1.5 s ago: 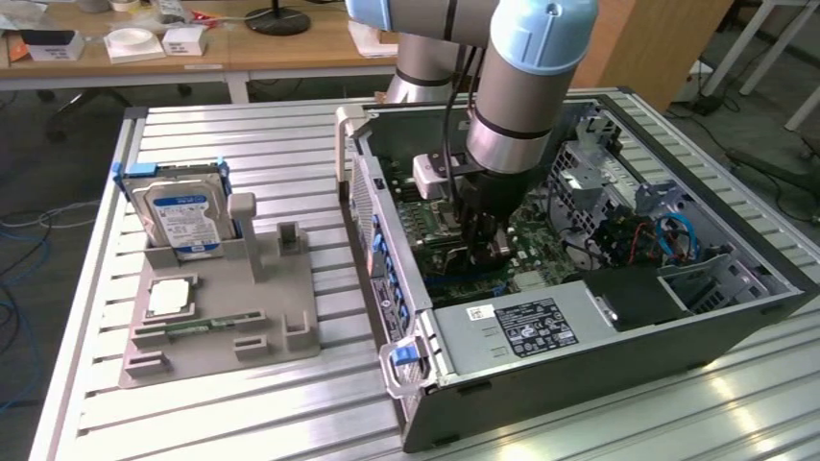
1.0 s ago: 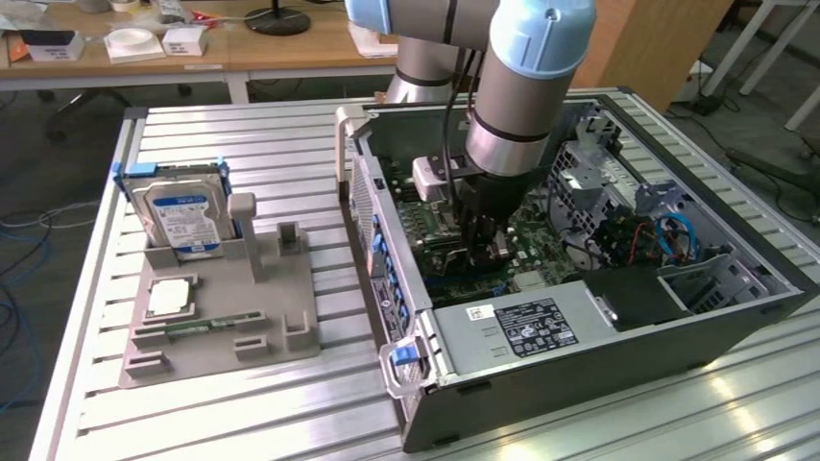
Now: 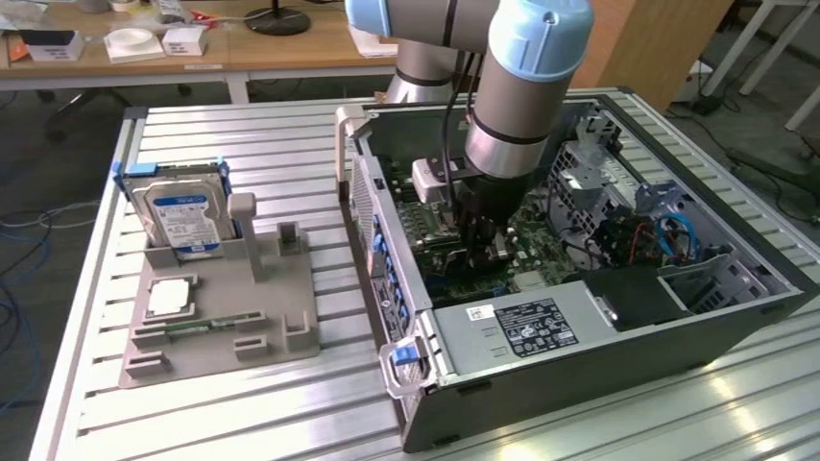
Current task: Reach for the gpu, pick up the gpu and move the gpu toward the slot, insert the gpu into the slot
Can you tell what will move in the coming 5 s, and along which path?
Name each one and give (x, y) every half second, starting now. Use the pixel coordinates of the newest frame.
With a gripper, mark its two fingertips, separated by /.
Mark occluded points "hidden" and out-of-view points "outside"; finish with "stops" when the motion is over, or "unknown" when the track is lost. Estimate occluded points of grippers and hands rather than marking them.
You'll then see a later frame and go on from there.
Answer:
gripper: (450, 281)/(455, 292) (450, 281)/(455, 292) (450, 281)/(455, 292) (450, 279)/(456, 294) (450, 274)/(458, 294) (451, 270)/(459, 290) (453, 265)/(461, 285) (455, 261)/(463, 280) (458, 254)/(467, 274) (460, 257)/(465, 268) (462, 261)/(463, 263)

